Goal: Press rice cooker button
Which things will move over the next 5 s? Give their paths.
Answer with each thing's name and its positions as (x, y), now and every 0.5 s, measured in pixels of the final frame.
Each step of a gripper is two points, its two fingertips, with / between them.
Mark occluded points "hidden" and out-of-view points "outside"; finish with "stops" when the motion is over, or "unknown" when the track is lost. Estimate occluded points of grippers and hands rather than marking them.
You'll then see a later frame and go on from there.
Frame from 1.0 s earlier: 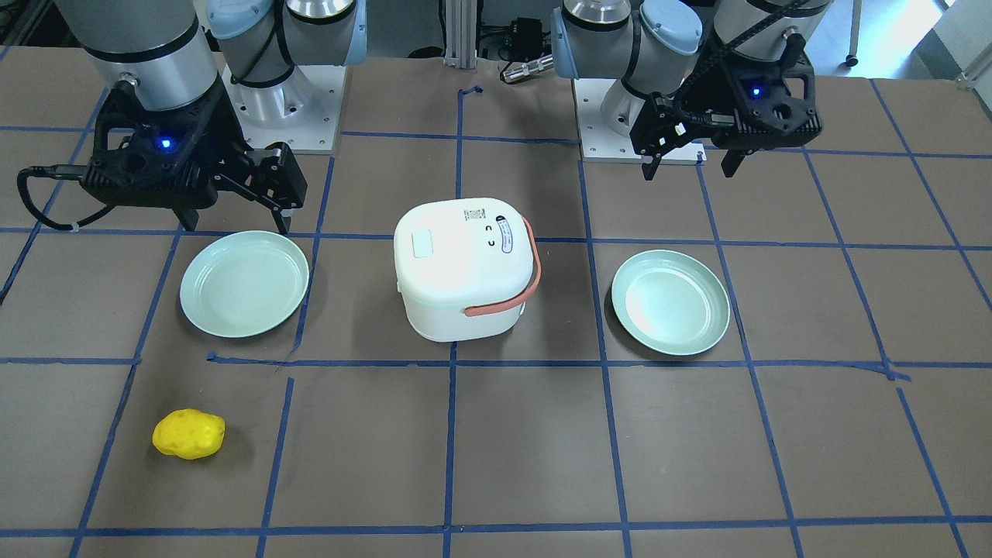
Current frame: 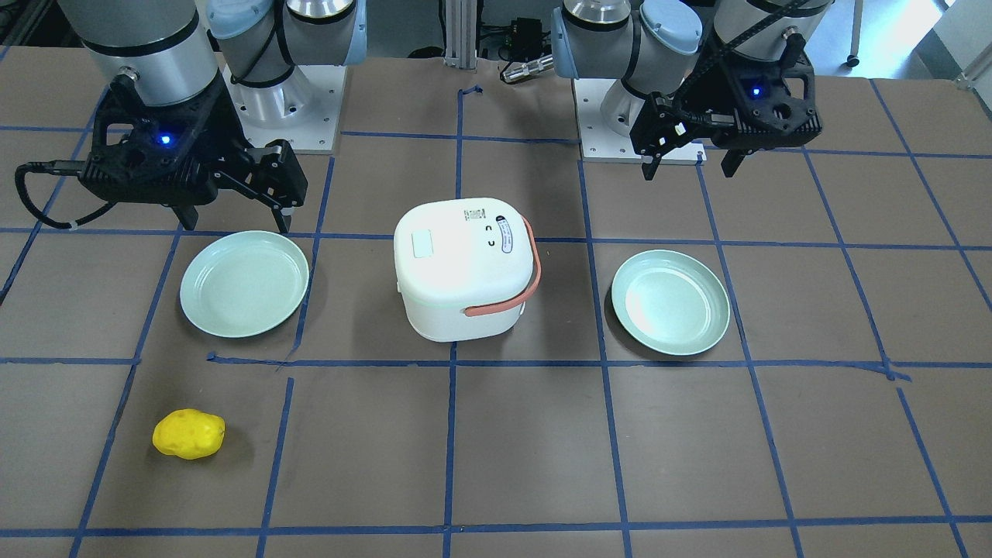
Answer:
white rice cooker lid: (462, 246) (462, 246) (462, 246) (462, 246) (462, 246) (462, 246) (462, 246) (462, 246) (472, 235) (487, 216) (505, 207)
robot's right gripper: (282, 227)/(196, 223) (281, 227)/(194, 223) (288, 228)/(224, 227) (322, 228)/(313, 229) (382, 230)/(379, 230) (411, 239)/(408, 239) (421, 244)/(418, 244) (422, 245)/(418, 246) (433, 238)/(401, 240) (419, 208)/(344, 208) (323, 216)/(239, 212)

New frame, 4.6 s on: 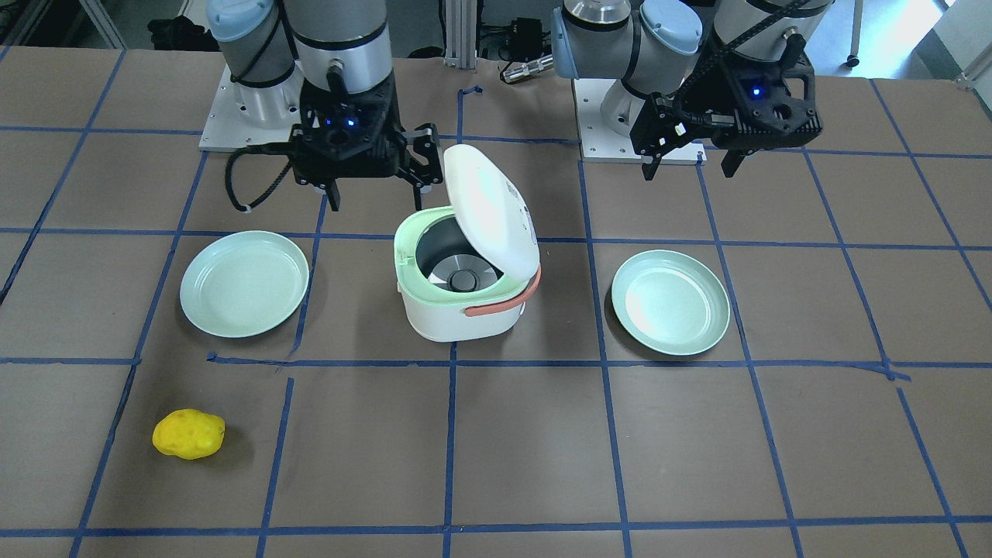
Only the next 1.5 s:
white rice cooker lid: (491, 211) (510, 206) (527, 201) (527, 201)
robot's right gripper: (398, 205)/(320, 203) (298, 221)/(213, 216) (264, 224)/(178, 219) (263, 220)/(177, 214)

